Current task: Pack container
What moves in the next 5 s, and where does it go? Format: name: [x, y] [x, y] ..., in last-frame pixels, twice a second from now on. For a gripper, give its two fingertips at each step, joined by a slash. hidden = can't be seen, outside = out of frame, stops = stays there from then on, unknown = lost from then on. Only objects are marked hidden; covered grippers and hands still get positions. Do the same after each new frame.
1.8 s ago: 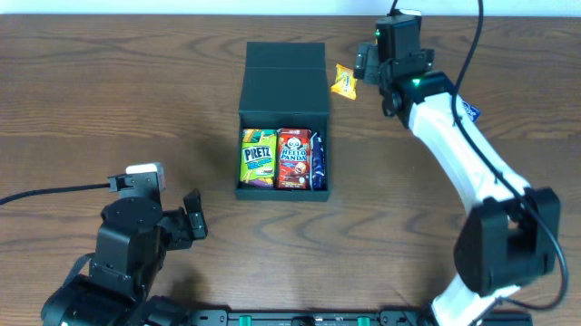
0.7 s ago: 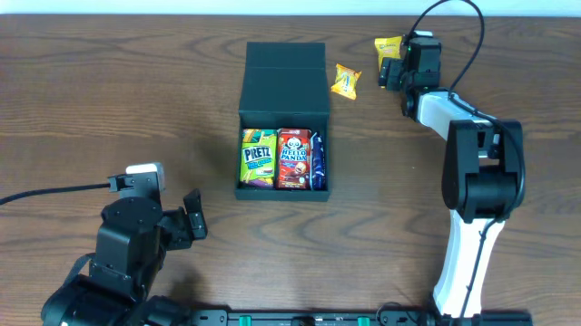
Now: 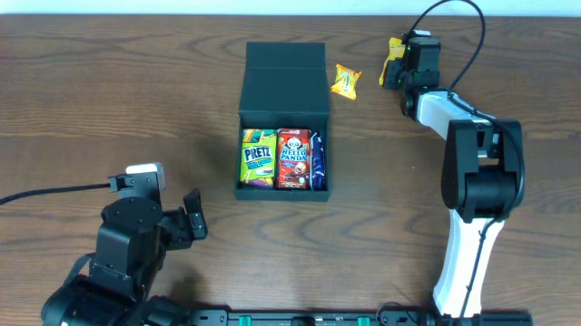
long yellow-orange snack packet: [394, 62] [396, 62] [367, 48] [300, 90] [260, 140] [255, 150] stops
right gripper: [386, 86]/[406, 87] [388, 84]/[406, 85] [363, 74]/[380, 75] [300, 112]/[316, 111] [259, 153]/[274, 153] [252, 164]/[268, 164] [252, 167]/[268, 167] [252, 170]/[268, 170] stops

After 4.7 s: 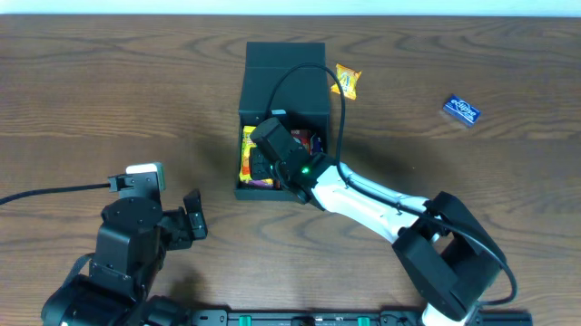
small yellow snack packet: [346, 81] [346, 81] hidden hidden [346, 81] [346, 81] [346, 81] [346, 81] [348, 75] [352, 66] [354, 59]
right gripper: [253, 176]/[270, 176] [249, 172]/[271, 172] [277, 136]/[324, 137] [316, 102]/[379, 108] [336, 99]/[387, 106] [330, 80]/[375, 85] [330, 85]/[367, 90] [334, 88]/[360, 92] [338, 81]/[361, 86] [341, 73]/[363, 77] [344, 66]/[366, 70]

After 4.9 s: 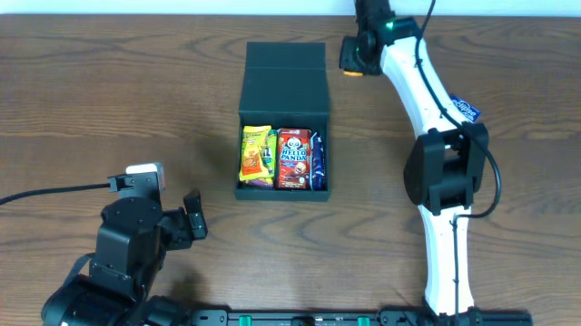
small yellow snack packet: [354, 60] [354, 54] [353, 48] [327, 91] [284, 124] [275, 141] stops
right gripper: [343, 67]/[365, 71] [348, 63]/[369, 66] [352, 59]/[372, 62] [322, 95]/[343, 97] [271, 132]/[292, 132] [263, 147]/[285, 149] [258, 146]/[289, 149] [254, 145]/[293, 148] [259, 141]/[295, 144] [262, 141]/[281, 142] [261, 149]/[272, 147]

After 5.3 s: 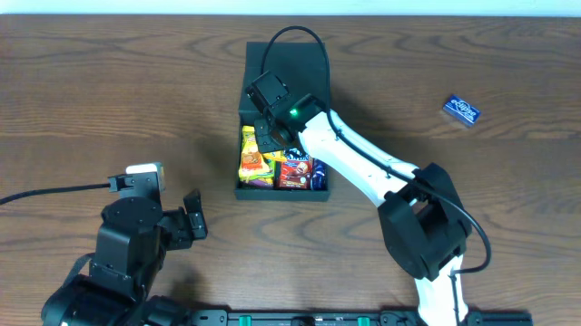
blue Eclipse gum pack: [461, 110] [461, 110] hidden hidden [461, 110] [461, 110] [460, 112] [451, 112] [429, 108] [369, 93] [340, 111]
right gripper: [261, 150]/[271, 149] [265, 141]/[273, 139] [339, 94]/[346, 96] [404, 82]/[413, 86] [454, 83]/[467, 89] [449, 99]/[473, 107] [445, 110]/[472, 112] [440, 111]/[462, 108] [420, 105]/[440, 104] [359, 88]/[380, 88] [329, 107]/[350, 107]

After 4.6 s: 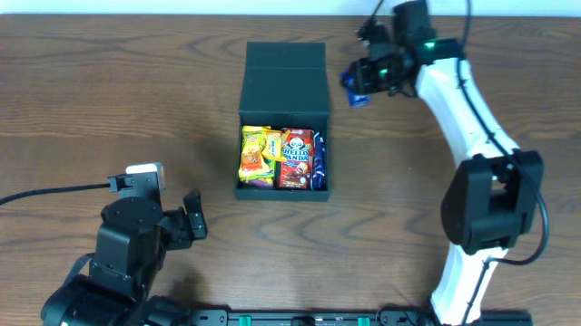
blue Eclipse gum pack: [355, 89] [336, 116] [318, 144] [316, 153] [317, 157] stops
left gripper: [196, 190]/[189, 196] [196, 190]/[189, 196] [196, 190]/[189, 196] [196, 190]/[189, 196] [196, 190]/[189, 196] [196, 186]/[189, 192] [197, 180]/[189, 187] [208, 152]/[203, 158] [199, 116]/[196, 120] [199, 80]/[196, 84] [214, 80]/[211, 84]
right gripper: [345, 84]/[366, 84] [325, 113]/[346, 113] [305, 141]/[327, 141] [295, 138]/[326, 140] [286, 128]/[329, 132] [312, 112]/[341, 116] [346, 95]/[355, 98] [356, 85]/[359, 88] [363, 77]/[365, 81] [360, 76]/[362, 80] [350, 83]/[352, 86]

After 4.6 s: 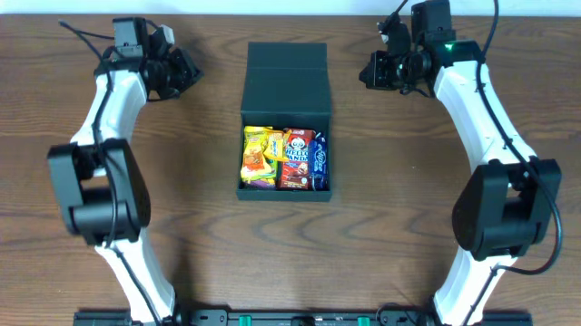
dark green box with hinged lid: [285, 123] [285, 122] [286, 122] [285, 117] [282, 107] [285, 104] [286, 106] [282, 143] [282, 155] [282, 150] [285, 151]
left gripper: [201, 73]/[198, 77] [217, 82]/[215, 85] [233, 90]/[231, 94] [241, 91]/[240, 94] [237, 80]/[235, 83] [238, 68]/[236, 72] [237, 69]/[235, 72] [236, 79]/[234, 83] [226, 87]/[224, 91] [222, 118]/[220, 122] [229, 142]/[227, 146]
right gripper: [359, 76]/[360, 80] [348, 84]/[350, 88] [337, 93]/[339, 96] [330, 94]/[332, 98] [329, 84]/[331, 88] [339, 72]/[339, 76] [341, 81]/[342, 84] [326, 94]/[328, 97] [326, 103]/[328, 106] [340, 111]/[342, 114] [344, 114]/[346, 118]

